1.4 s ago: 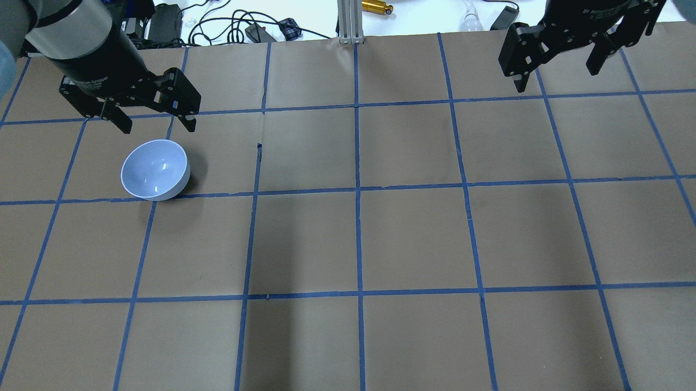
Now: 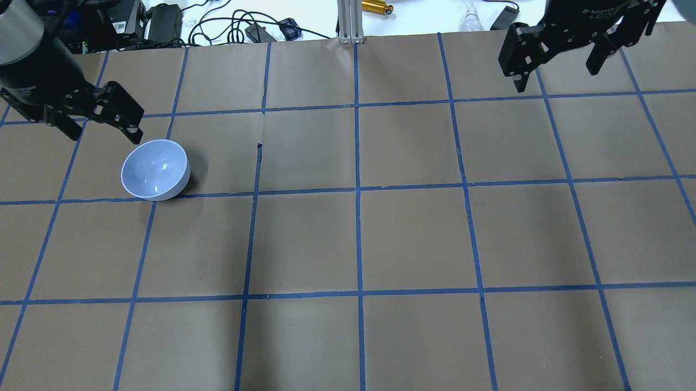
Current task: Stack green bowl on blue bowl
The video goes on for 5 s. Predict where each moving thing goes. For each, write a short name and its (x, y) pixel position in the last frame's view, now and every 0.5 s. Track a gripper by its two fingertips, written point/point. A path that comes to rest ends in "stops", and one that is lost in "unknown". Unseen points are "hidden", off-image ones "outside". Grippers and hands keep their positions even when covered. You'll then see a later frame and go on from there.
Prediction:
robot's left gripper: (82, 138)/(138, 140) outside/(32, 182) outside outside outside outside outside outside outside outside outside

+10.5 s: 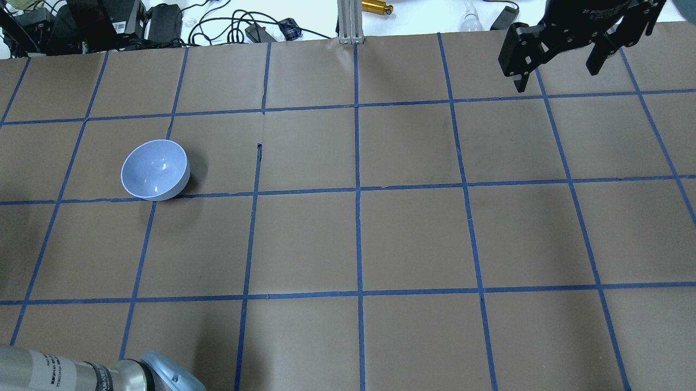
green bowl: hidden hidden (21, 128) (74, 116) (127, 103) (121, 120) (118, 132) (129, 154) (138, 161) (147, 166) (151, 167)
robot's left gripper: outside outside (15, 165)/(15, 167) (86, 142)/(86, 144) (137, 136)/(137, 138) (128, 151)/(129, 152) (136, 170)/(136, 171) (147, 184)/(148, 185) (146, 184)/(147, 186) (145, 180)/(150, 190) (126, 155)/(142, 183)

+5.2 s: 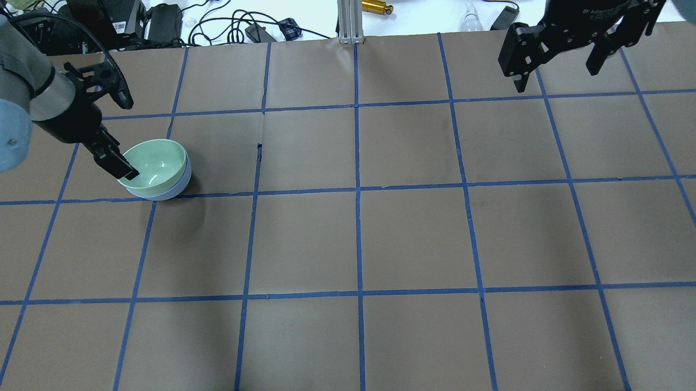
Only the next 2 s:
robot's left gripper: (117, 151)/(136, 177) (119, 135)/(153, 154) (132, 138)/(182, 144) (135, 139)/(190, 139) (138, 140)/(195, 139)

